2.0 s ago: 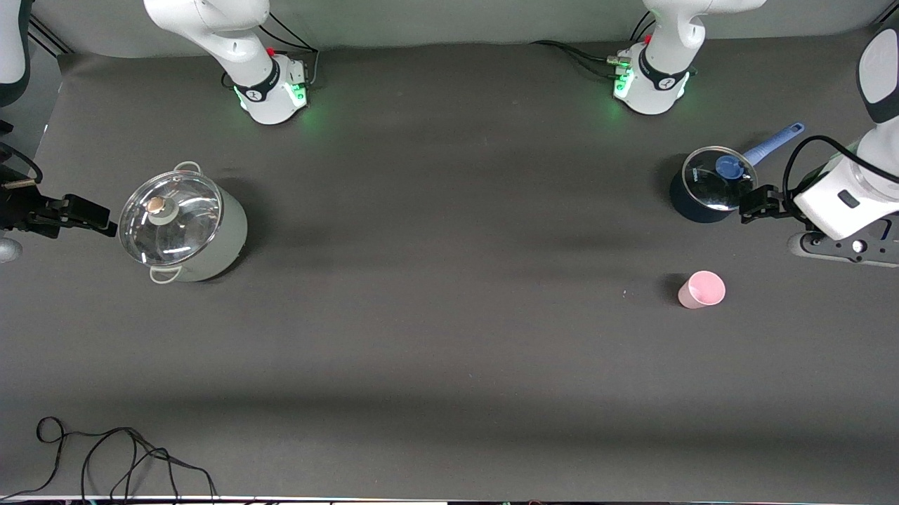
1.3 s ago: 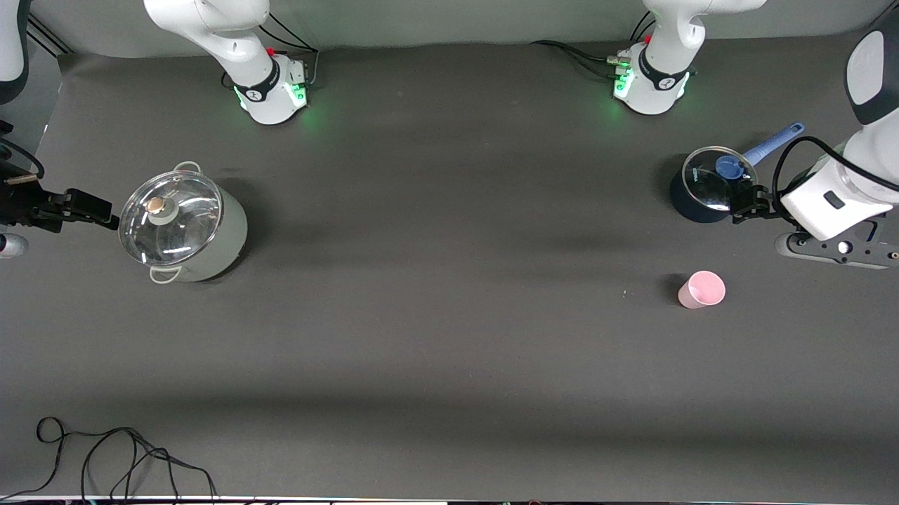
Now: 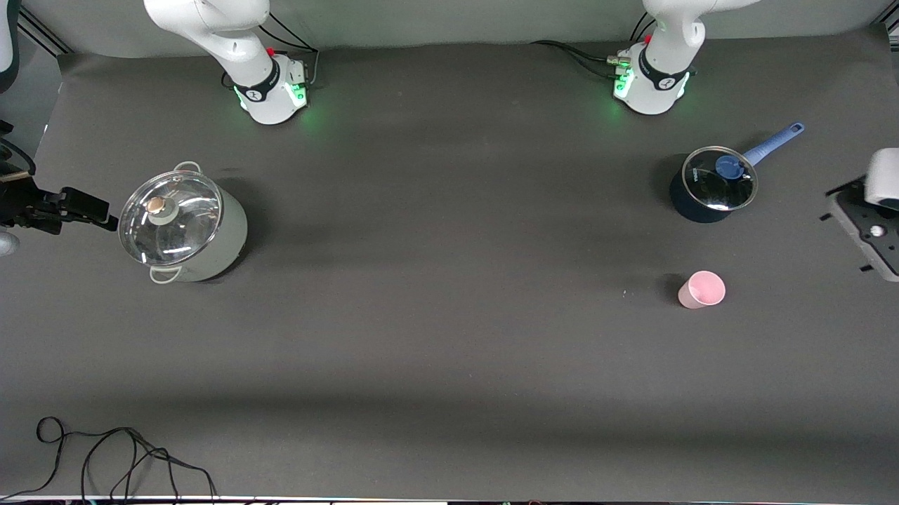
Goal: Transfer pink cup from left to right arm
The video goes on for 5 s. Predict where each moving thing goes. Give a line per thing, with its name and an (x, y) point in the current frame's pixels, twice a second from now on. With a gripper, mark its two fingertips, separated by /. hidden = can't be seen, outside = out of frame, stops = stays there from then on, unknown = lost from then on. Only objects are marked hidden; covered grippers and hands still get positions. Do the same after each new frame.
pink cup: (701, 290) (701, 290) (701, 290) (701, 290) (701, 290) (701, 290) (701, 290) (701, 290) (700, 291) (696, 296) (668, 311)
robot's left gripper: (825, 219)/(862, 266) (845, 244)/(858, 293) (806, 255)/(813, 298) (759, 259)/(765, 297) (732, 259)/(738, 296) (722, 265)/(730, 300) (713, 271)/(722, 306) (701, 276)/(711, 311) (691, 281)/(702, 317) (683, 287)/(692, 316) (663, 296)/(670, 322)

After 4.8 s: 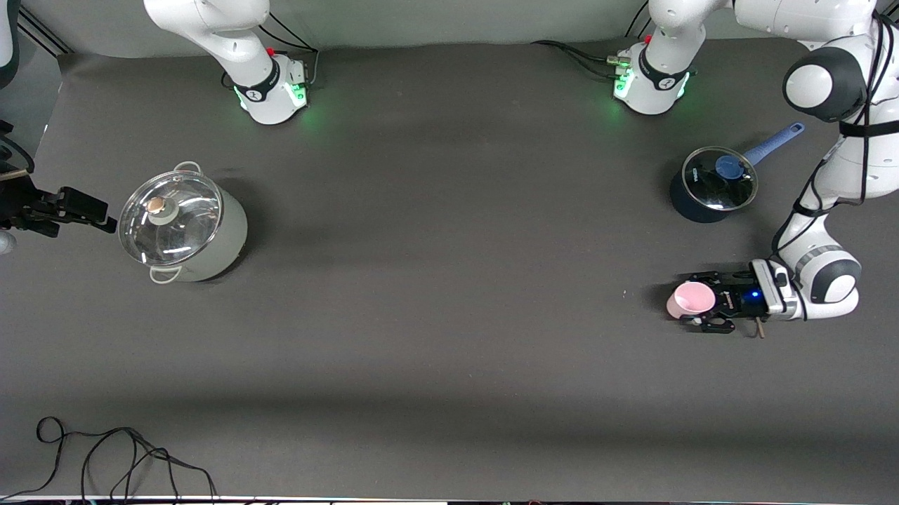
pink cup: (690, 300) (627, 330) (562, 355) (493, 351) (419, 339) (368, 309) (330, 285) (323, 277) stops
robot's left gripper: (673, 291)/(680, 317) (624, 322)/(632, 349) (541, 347)/(550, 377) (476, 345)/(485, 377) (404, 335)/(414, 368) (347, 309)/(360, 342) (315, 280)/(329, 313) (308, 271)/(322, 303) stops
robot's right gripper: (59, 232)/(112, 228) (59, 232)/(112, 228) (59, 231)/(112, 228) (70, 209)/(110, 232) (82, 194)/(104, 231) (117, 202)/(142, 242) (154, 221)/(172, 267) (218, 207)/(234, 255) (262, 205)/(281, 253) (282, 230)/(302, 277) (289, 231)/(310, 276)

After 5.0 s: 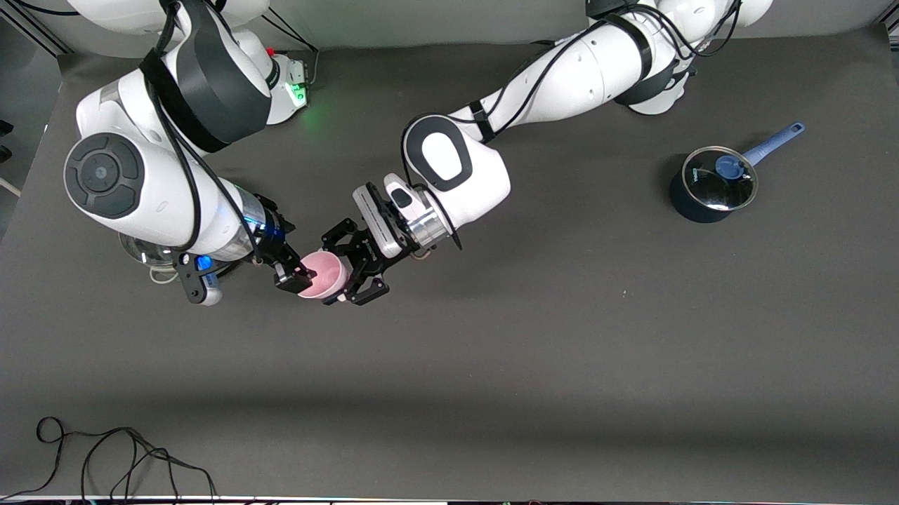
pink cup: (320, 274) (320, 274) (319, 272) (322, 272) (266, 285) (194, 301) (122, 317) (41, 301) (66, 335) (137, 353) (170, 360)
robot's left gripper: (307, 270)/(322, 302) (307, 271)/(322, 303) (305, 268)/(320, 300) (307, 269)/(324, 301) (312, 269)/(336, 306) (330, 288)/(358, 329) (398, 327)/(421, 373) (499, 336)/(510, 385) (615, 313)/(614, 357) (713, 280)/(706, 320) (787, 255)/(787, 300)
robot's right gripper: (290, 232)/(310, 275) (306, 246)/(313, 262) (310, 256)/(310, 257) (311, 257)/(312, 258) (299, 263)/(299, 264) (266, 276)/(266, 277) (123, 307)/(124, 308) (6, 297)/(7, 297) (34, 334)/(35, 334) (121, 356)/(122, 356) (151, 363)/(152, 363)

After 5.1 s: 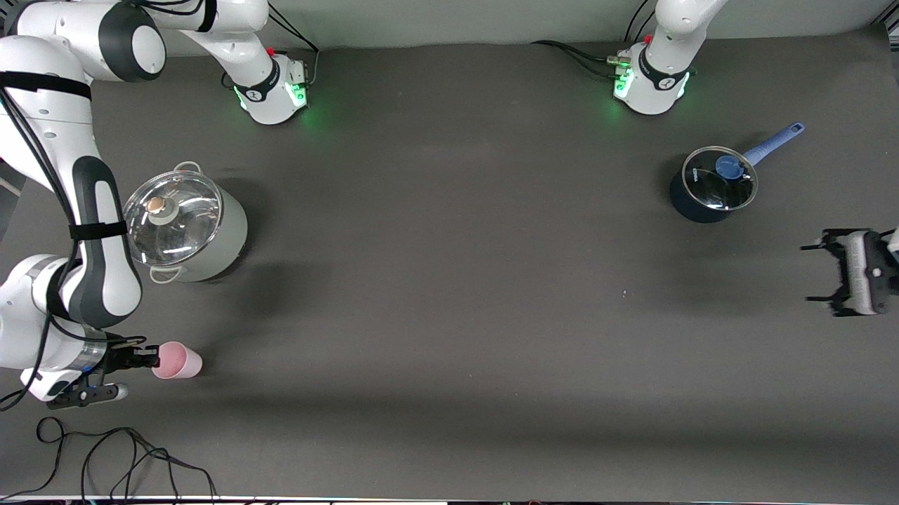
robot's left gripper: (803, 250)/(808, 296) (842, 245)/(872, 290) (843, 254)/(888, 288) (776, 236)/(823, 260) (697, 231)/(749, 247) (703, 238)/(757, 251) (724, 242)/(786, 251) (723, 237)/(783, 243) (732, 228)/(791, 233) (741, 197)/(805, 203) (751, 197)/(814, 202)
robot's right gripper: (154, 363)/(155, 363) (155, 364)/(162, 363) (138, 366)/(172, 360) (104, 354)/(147, 345) (42, 296)/(93, 290) (62, 260)/(113, 258) (51, 238)/(104, 239) (40, 231)/(94, 233) (53, 227)/(107, 228) (57, 216)/(109, 219) (58, 214)/(112, 213)

